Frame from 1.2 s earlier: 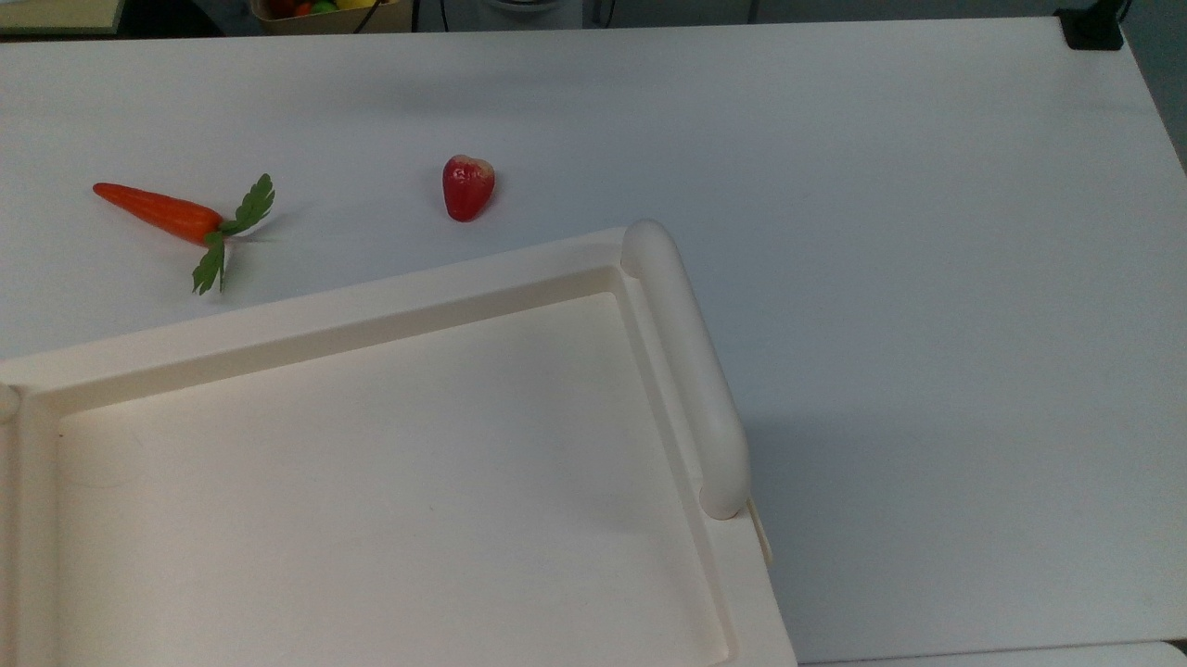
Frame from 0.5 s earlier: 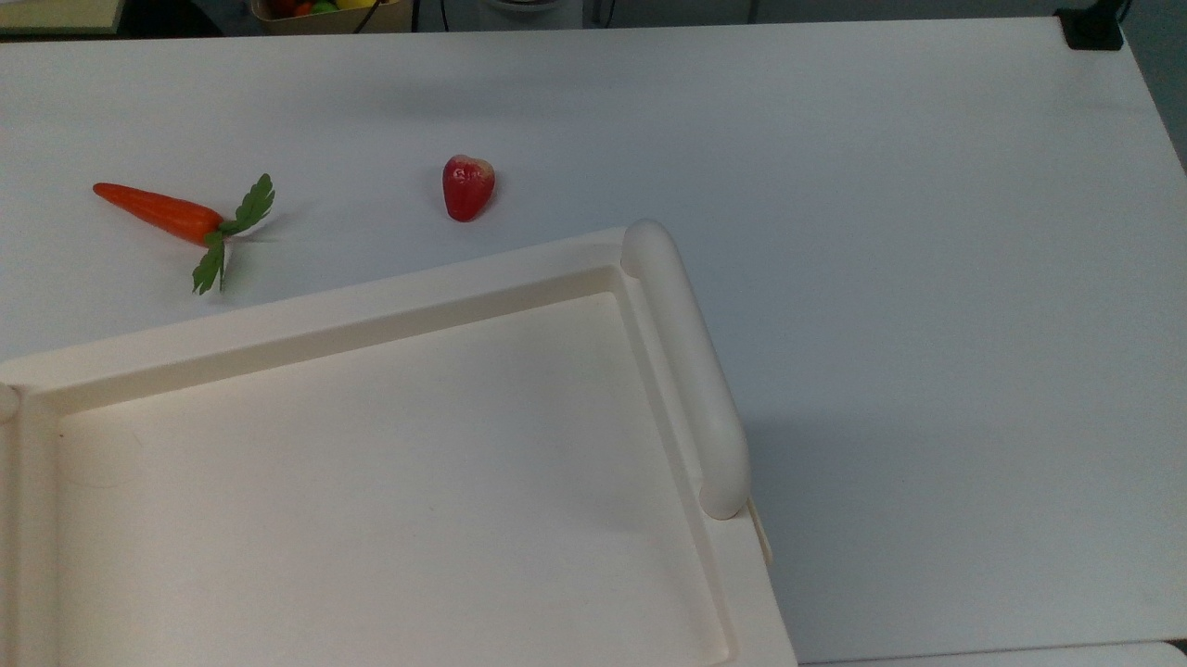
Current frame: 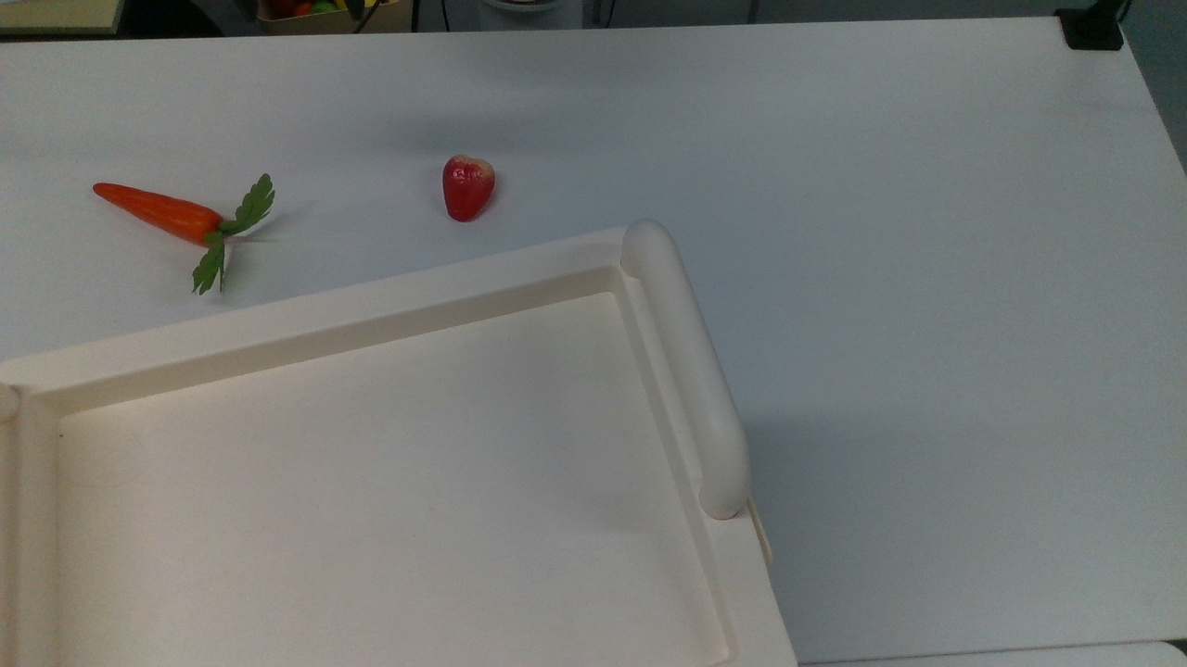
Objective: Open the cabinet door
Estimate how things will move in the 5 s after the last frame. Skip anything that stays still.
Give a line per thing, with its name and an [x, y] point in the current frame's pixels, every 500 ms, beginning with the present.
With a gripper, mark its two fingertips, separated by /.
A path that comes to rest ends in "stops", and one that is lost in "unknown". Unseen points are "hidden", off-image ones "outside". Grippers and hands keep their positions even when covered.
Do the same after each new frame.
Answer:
white cabinet door: hidden hidden hidden hidden hidden hidden hidden hidden [367, 342] [342, 307] [291, 270]
gripper: [265, 22]/[362, 19] [298, 51]/[399, 37] [362, 136]/[472, 124] [506, 248]/[628, 233] [493, 321]/[622, 317] [532, 348]/[602, 346] [533, 353]/[566, 353] [532, 339]/[564, 339] [523, 301]/[546, 302] [479, 237]/[501, 237] [354, 124]/[375, 126]

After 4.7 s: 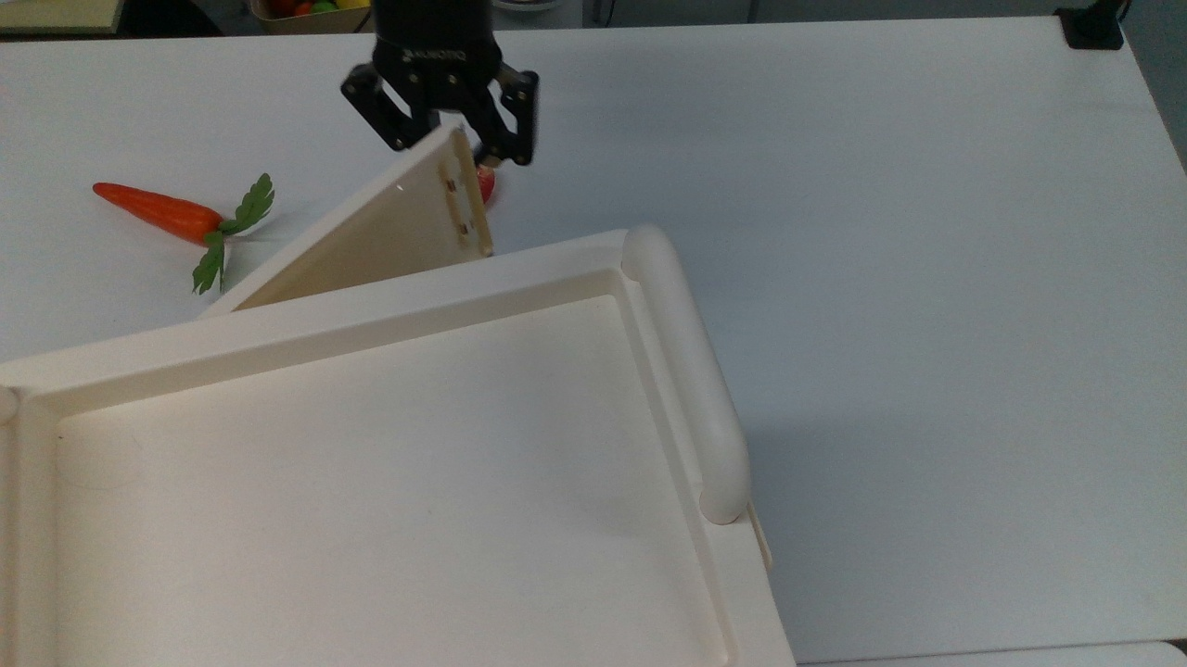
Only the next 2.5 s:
white cabinet door: [330, 293] [270, 259] [221, 247] [182, 248] [159, 252] [156, 254]
gripper: [446, 198]/[463, 199] [290, 92]/[340, 99] outside/[300, 16] outside/[303, 15] [219, 2]/[314, 21] [221, 4]/[317, 22]

